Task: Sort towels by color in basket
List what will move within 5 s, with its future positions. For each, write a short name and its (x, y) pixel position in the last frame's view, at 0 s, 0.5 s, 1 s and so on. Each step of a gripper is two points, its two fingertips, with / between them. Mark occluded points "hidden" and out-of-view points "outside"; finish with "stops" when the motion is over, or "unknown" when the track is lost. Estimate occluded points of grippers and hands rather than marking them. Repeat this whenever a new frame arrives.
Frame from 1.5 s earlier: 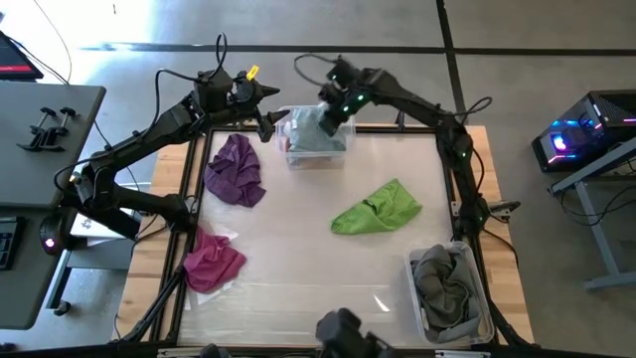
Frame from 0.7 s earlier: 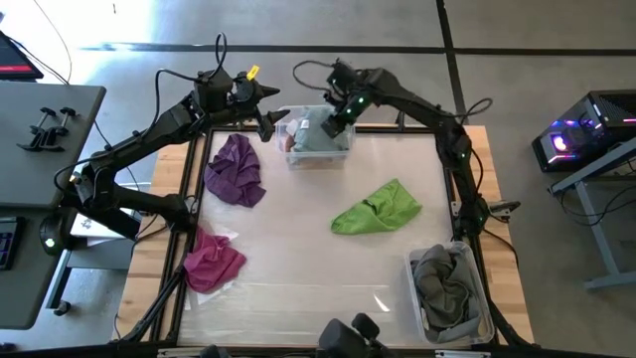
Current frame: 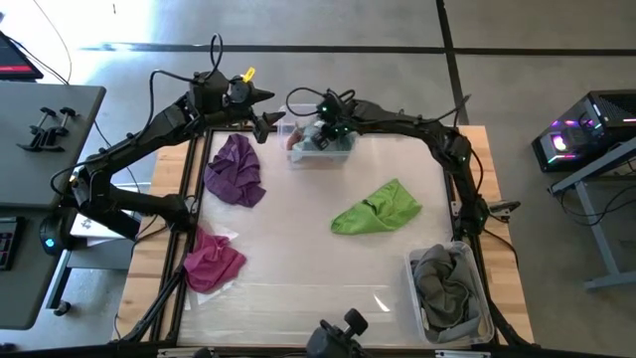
pale teal towel: (322, 137) (325, 135) (329, 133) (333, 132) (338, 132) (344, 132) stops
purple towel: (235, 173) (235, 173) (235, 173) (235, 173) (235, 174) (235, 174) (243, 177) (251, 179) (259, 180) (272, 184) (286, 193)
small clear plastic bin: (317, 137) (320, 137) (323, 136) (327, 136) (333, 135) (338, 134) stops
salmon towel: (296, 140) (299, 141) (301, 142) (305, 141) (310, 140) (315, 138) stops
robot's left gripper: (275, 95)/(285, 112) (268, 90)/(280, 106) (260, 132)/(273, 140) (282, 130)/(295, 136) (244, 135)/(261, 142) (224, 173)/(242, 174) (233, 181)/(247, 183) (247, 186)/(248, 187) (253, 188)/(253, 188) (267, 194)/(267, 194) (288, 207)/(288, 207)
robot's right gripper: (325, 131)/(326, 131) (334, 121)/(334, 120) (328, 98)/(330, 97) (337, 107)/(341, 104) (321, 114)/(322, 109) (309, 154)/(309, 149) (311, 159)/(311, 154) (323, 172)/(324, 166) (305, 211)/(306, 205) (266, 228)/(268, 214) (285, 214)/(284, 190)

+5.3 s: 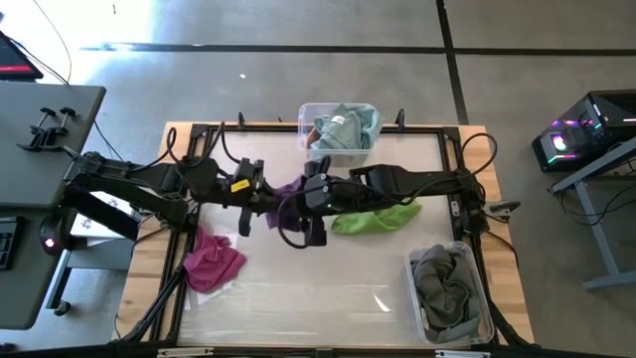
purple towel: (288, 203) (327, 234) (366, 266) (397, 269) (429, 272) (438, 277) (441, 283) (442, 283) (441, 279) stops
robot's left gripper: (292, 201)/(292, 201) (280, 192)/(280, 199) (264, 185)/(266, 193) (274, 186)/(275, 194) (281, 187)/(282, 195) (280, 180)/(282, 188) (280, 178)/(283, 185) (280, 176)/(283, 184) (280, 172)/(283, 180) (280, 171)/(283, 178) (282, 186)/(283, 194)
robot's right gripper: (290, 218)/(290, 196) (304, 215)/(305, 212) (377, 274)/(378, 272) (445, 318)/(447, 317) (440, 278)/(442, 278) (427, 289)/(432, 288) (430, 291)/(445, 287) (444, 291)/(456, 288) (440, 280)/(441, 280) (442, 279)/(452, 275) (394, 223)/(404, 219)

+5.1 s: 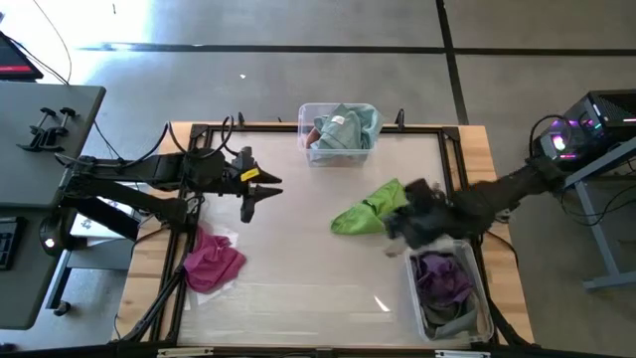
green towel: (380, 211) (380, 211) (367, 198) (346, 178) (333, 156) (332, 134) stops
robot's left gripper: (282, 182)/(283, 190) (283, 163)/(285, 170) (291, 152)/(294, 158) (309, 140)/(310, 147) (299, 107)/(303, 118) (297, 109)/(301, 118) (295, 109)/(300, 118) (291, 119)/(295, 126) (281, 124)/(286, 130) (277, 119)/(283, 125) (277, 117)/(283, 124)
robot's right gripper: (389, 214)/(399, 209) (365, 199)/(376, 189) (376, 216)/(385, 210) (356, 202)/(357, 201) (338, 116)/(338, 116) (342, 119)/(342, 119) (344, 136)/(350, 132) (361, 131)/(369, 126) (407, 119)/(412, 116) (399, 131)/(404, 131) (387, 124)/(392, 123)

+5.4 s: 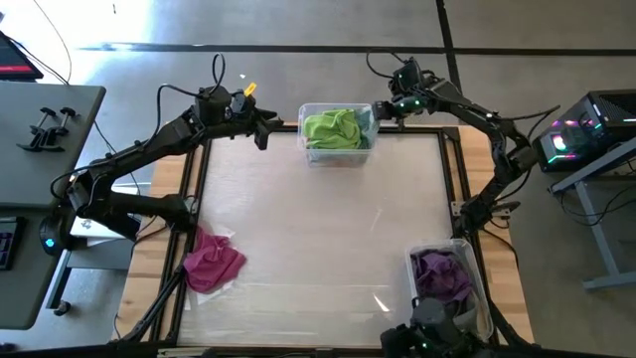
pale teal towel: (345, 132) (344, 132) (344, 132) (341, 133) (336, 135) stops
robot's left gripper: (277, 115)/(283, 122) (277, 115)/(283, 121) (277, 115)/(283, 122) (277, 115)/(283, 121) (277, 114)/(283, 122) (277, 114)/(283, 122) (277, 115)/(283, 122) (270, 113)/(277, 119) (273, 120)/(281, 124) (272, 119)/(279, 123) (280, 143)/(283, 149)
robot's right gripper: (378, 116)/(383, 115) (376, 113)/(381, 112) (390, 122)/(395, 121) (373, 119)/(378, 119) (360, 126)/(364, 125) (350, 135)/(355, 132) (348, 136)/(354, 134) (349, 127)/(357, 124) (341, 128)/(348, 126) (345, 132)/(346, 131) (341, 124)/(346, 121)

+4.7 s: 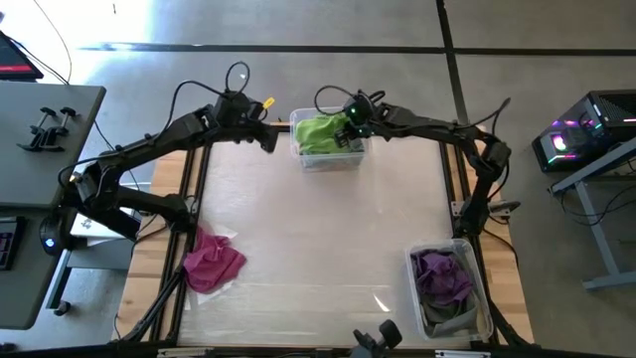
robot's left gripper: (273, 128)/(278, 131) (290, 148)/(294, 153) (297, 141)/(301, 146) (298, 118)/(302, 123) (293, 116)/(297, 122) (293, 118)/(297, 124) (294, 119)/(298, 125) (299, 128)/(303, 133) (291, 119)/(296, 124) (287, 131)/(292, 136) (282, 140)/(286, 145)
robot's right gripper: (346, 129)/(347, 129) (338, 142)/(342, 135) (375, 128)/(381, 122) (373, 133)/(379, 133) (362, 121)/(367, 121) (349, 119)/(355, 117) (341, 130)/(343, 130) (338, 134)/(339, 134) (330, 137)/(336, 135) (342, 111)/(350, 108) (334, 130)/(334, 130)

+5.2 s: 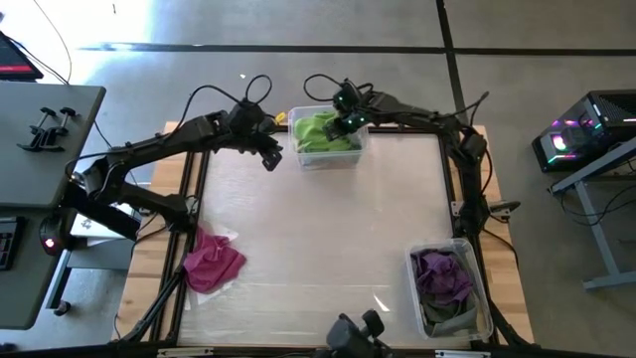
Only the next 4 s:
magenta towel: (212, 262) (212, 262) (212, 262) (212, 263) (226, 260) (244, 257) (277, 257) (281, 254) (265, 269)
robot's left gripper: (278, 144)/(281, 148) (266, 161)/(268, 165) (241, 212)/(242, 214) (212, 249)/(218, 254) (204, 257)/(217, 263) (240, 252)/(242, 253) (282, 254)/(282, 254) (290, 246)/(290, 246) (266, 268)/(266, 268)
robot's right gripper: (334, 131)/(335, 131) (330, 114)/(336, 110) (307, 152)/(312, 145) (306, 198)/(312, 190) (308, 224)/(314, 215) (324, 233)/(330, 225) (307, 264)/(312, 252) (297, 264)/(297, 245) (298, 257)/(301, 239)

